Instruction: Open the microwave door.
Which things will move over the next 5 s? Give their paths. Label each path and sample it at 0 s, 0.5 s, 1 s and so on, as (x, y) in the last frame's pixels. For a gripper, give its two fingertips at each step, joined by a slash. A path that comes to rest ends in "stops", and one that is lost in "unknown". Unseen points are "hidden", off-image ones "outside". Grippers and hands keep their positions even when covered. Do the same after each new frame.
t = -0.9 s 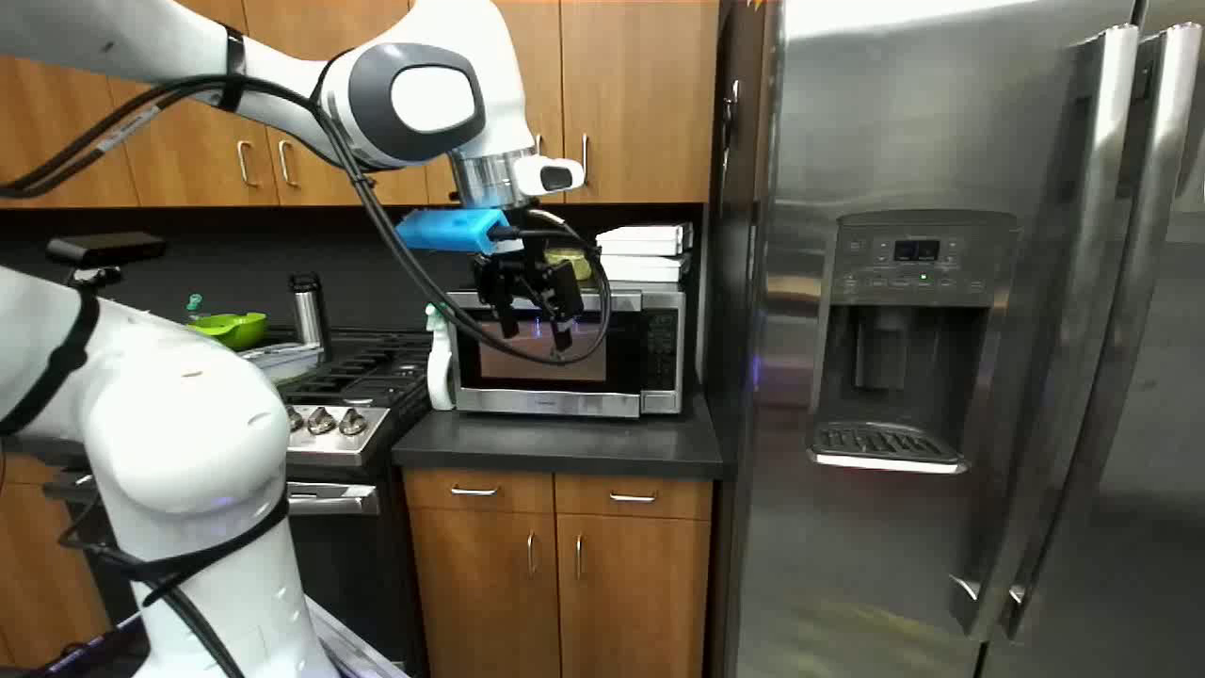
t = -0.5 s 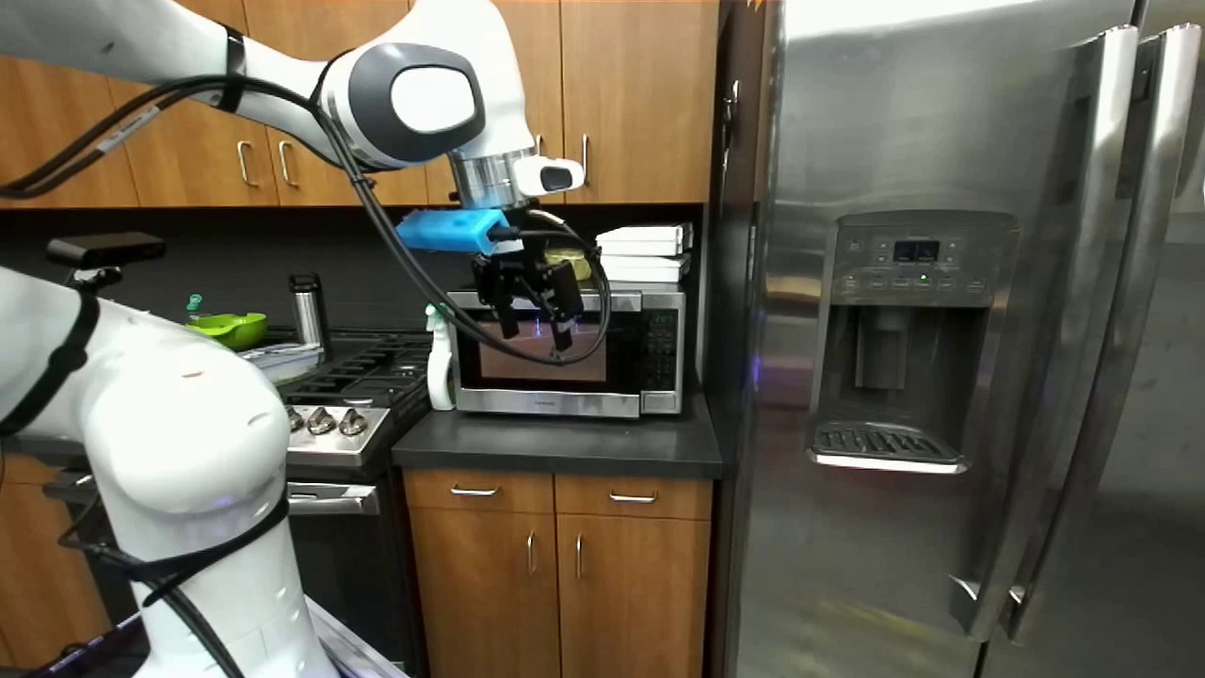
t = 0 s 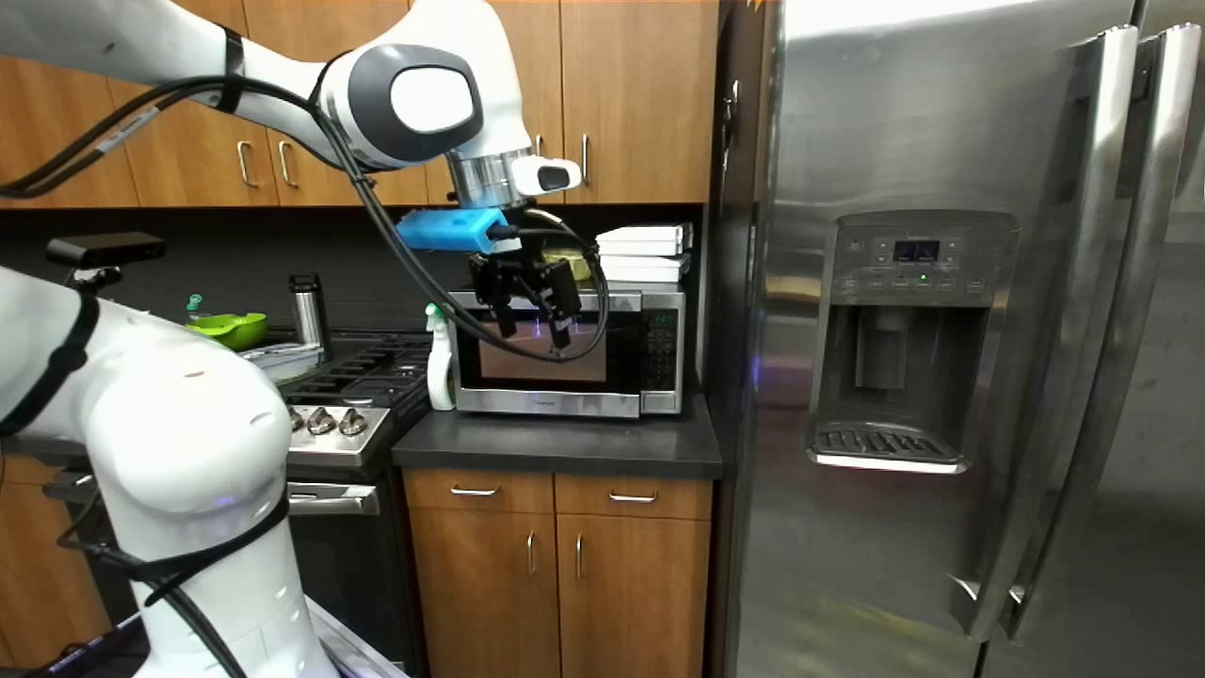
gripper: (563, 347)/(514, 337) (554, 339)/(504, 332) (540, 323)/(492, 319) (529, 309)/(486, 308) (544, 305)/(505, 304) (566, 294)/(531, 293) (582, 290)/(550, 288) (596, 282)/(571, 278) (605, 286)/(589, 280) (607, 295)/(597, 288) (606, 298)/(598, 291)

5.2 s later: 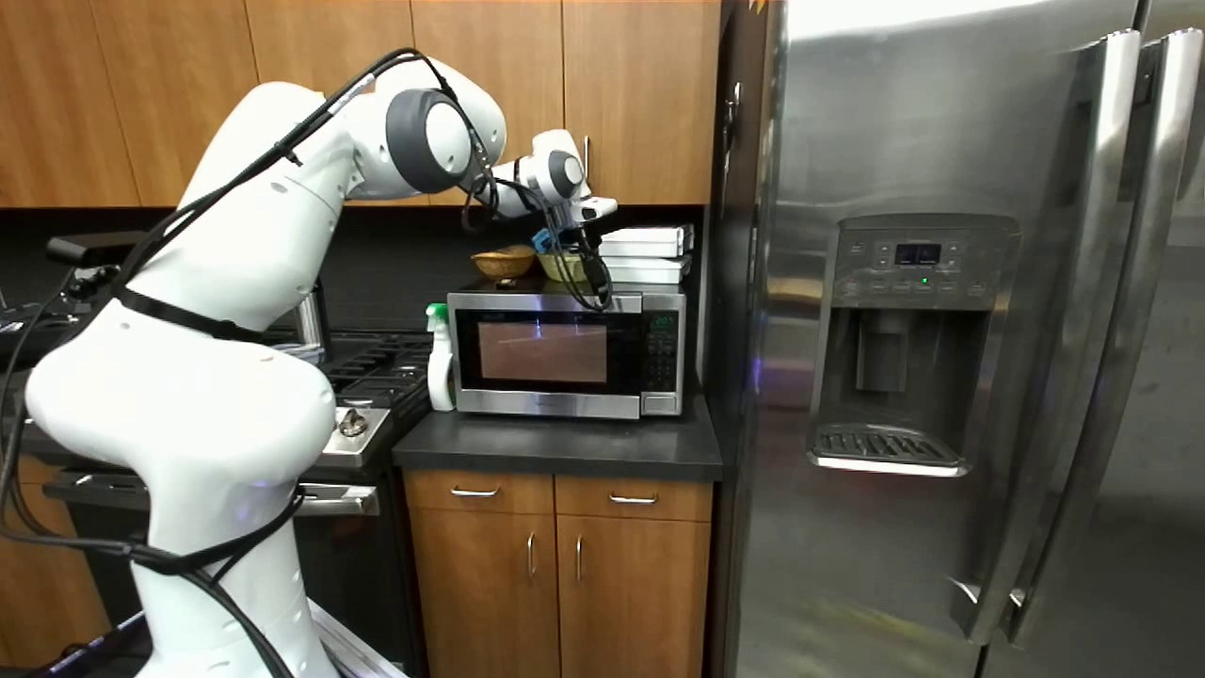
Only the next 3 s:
stainless steel microwave door: (546, 354) (546, 356) (544, 360) (535, 368) (507, 380) (470, 388) (435, 390)
gripper: (606, 300)/(600, 293) (608, 312)/(603, 306) (608, 304)/(604, 298) (598, 306)/(595, 303) (559, 333)/(559, 333) (516, 355)/(511, 355) (485, 356)/(460, 351)

